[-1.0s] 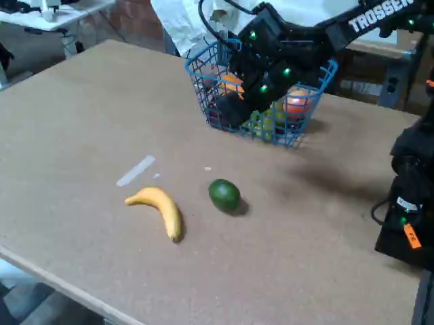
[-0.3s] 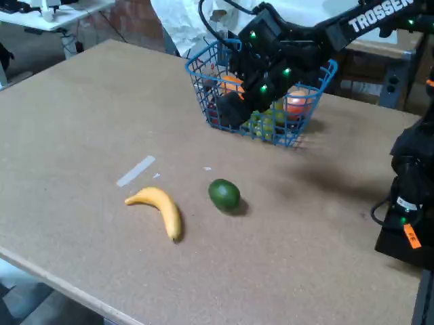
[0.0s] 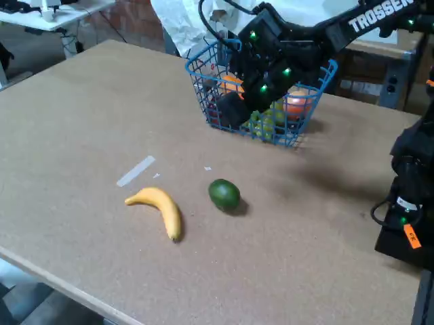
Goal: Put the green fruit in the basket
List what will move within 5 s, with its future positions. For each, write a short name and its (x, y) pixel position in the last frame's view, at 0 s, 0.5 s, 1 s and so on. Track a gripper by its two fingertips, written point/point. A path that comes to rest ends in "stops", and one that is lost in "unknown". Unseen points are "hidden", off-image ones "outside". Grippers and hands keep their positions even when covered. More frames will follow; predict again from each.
gripper: (225, 119)/(232, 115) (225, 119)/(232, 115) (217, 110)/(224, 106) (214, 132)/(232, 130) (216, 154)/(245, 152) (227, 173)/(259, 169) (218, 191)/(249, 187) (206, 195)/(235, 188) (206, 192)/(234, 183) (211, 196)/(239, 189) (219, 213)/(233, 209)

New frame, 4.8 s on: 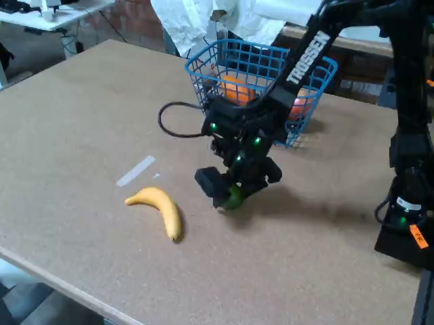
green avocado: (229, 195) (227, 195) (203, 158) (186, 108) (214, 51) (256, 16) (280, 12) (278, 28) (271, 42) (267, 78) (271, 103)
gripper: (217, 206)/(235, 201) (217, 212)/(232, 208) (193, 184)/(208, 182) (171, 120)/(186, 117) (196, 57)/(212, 54) (245, 25)/(262, 23) (274, 20)/(290, 19) (270, 37)/(285, 36) (260, 53)/(275, 52) (255, 57)/(279, 57) (249, 58)/(274, 59)

